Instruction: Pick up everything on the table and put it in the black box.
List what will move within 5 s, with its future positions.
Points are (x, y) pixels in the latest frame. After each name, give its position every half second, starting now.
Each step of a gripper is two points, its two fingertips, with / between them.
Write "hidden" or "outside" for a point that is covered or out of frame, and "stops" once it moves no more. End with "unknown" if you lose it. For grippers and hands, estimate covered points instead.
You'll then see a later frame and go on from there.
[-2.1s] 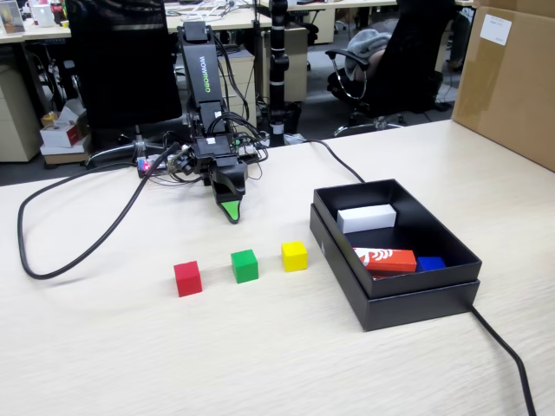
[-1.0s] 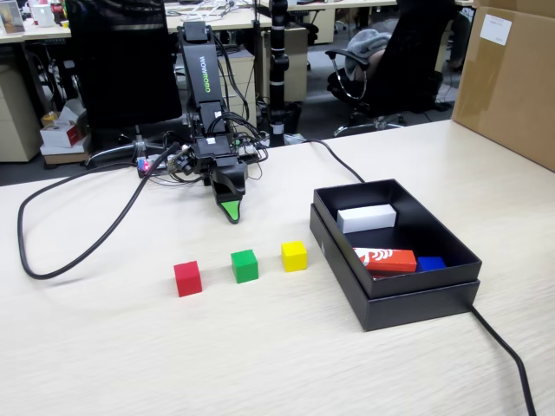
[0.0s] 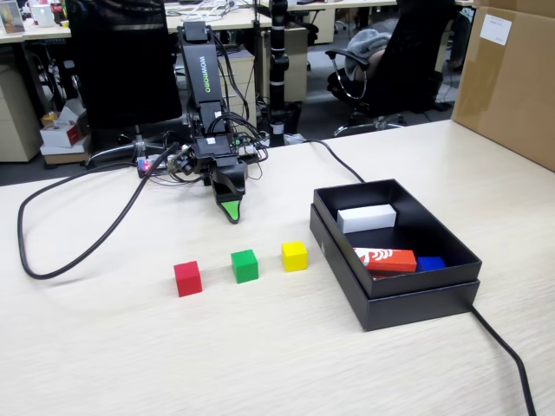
red cube: (187, 279) (187, 279) (187, 279) (187, 279) (187, 279) (187, 279) (188, 279) (188, 279) (187, 278) (199, 242) (263, 182)
black robot gripper: (235, 222)/(239, 198) (235, 222)/(239, 198) (235, 222)/(239, 198) (220, 217)/(219, 200) (202, 211)/(193, 203) (183, 205)/(167, 205) (183, 225)/(171, 233) (187, 252)/(183, 267) (189, 274)/(191, 294) (202, 243)/(204, 257) (264, 186)/(274, 194)

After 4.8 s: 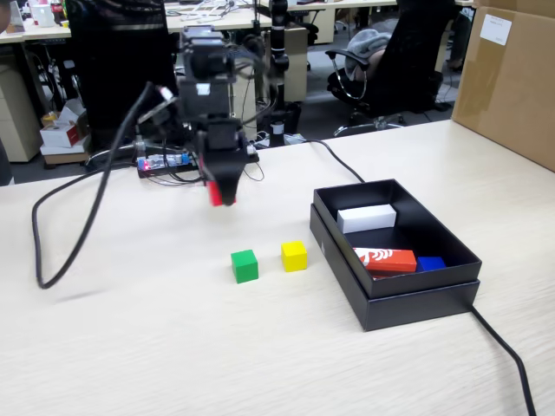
red cube: (221, 190) (326, 171) (353, 201) (355, 230) (355, 237) stops
green cube: (245, 266) (245, 266) (245, 266) (245, 266) (245, 266) (245, 266) (245, 266) (245, 266) (245, 266) (246, 257) (249, 241)
black robot gripper: (224, 193)/(228, 205) (326, 175)/(344, 179) (351, 205)/(370, 210) (349, 228)/(365, 235) (352, 188)/(376, 183) (319, 186)/(343, 180) (260, 219)/(278, 222) (238, 247)/(253, 254) (240, 261)/(254, 270) (243, 255)/(255, 265) (246, 242)/(256, 252)

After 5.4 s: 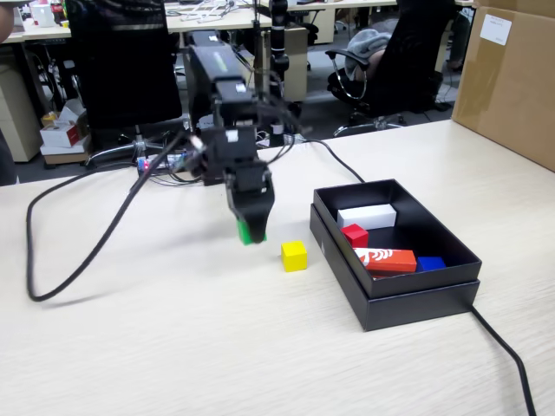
green cube: (251, 229) (331, 167) (376, 193) (377, 221) (384, 235) stops
yellow cube: (294, 257) (294, 257) (294, 257) (294, 257) (294, 257) (294, 257) (294, 257) (294, 257) (292, 254) (290, 252) (322, 163)
black robot gripper: (248, 231)/(258, 242) (329, 171)/(347, 174) (373, 196)/(393, 199) (364, 198)/(382, 197) (348, 146)/(367, 127) (286, 206)/(305, 209) (283, 229)/(302, 232) (284, 247)/(302, 252) (284, 253)/(298, 261) (284, 254)/(294, 264) (315, 169)/(330, 172)

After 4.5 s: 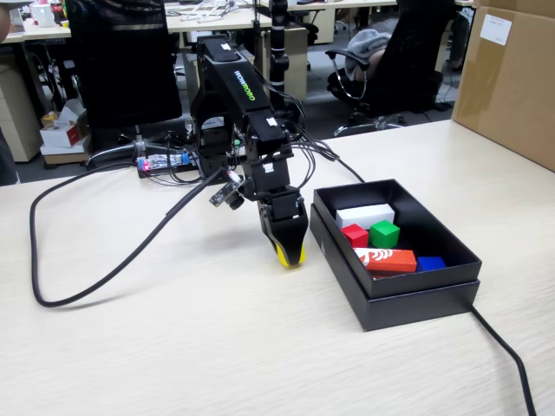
yellow cube: (290, 252) (322, 163) (369, 197) (368, 204) (367, 211) (367, 218) stops
black robot gripper: (284, 254)/(294, 264) (315, 169)/(330, 172) (364, 200)/(382, 205) (349, 192)/(369, 188) (334, 183)/(356, 172) (318, 175)/(343, 155) (253, 222)/(268, 210) (234, 220)/(240, 199) (232, 220)/(237, 196) stops

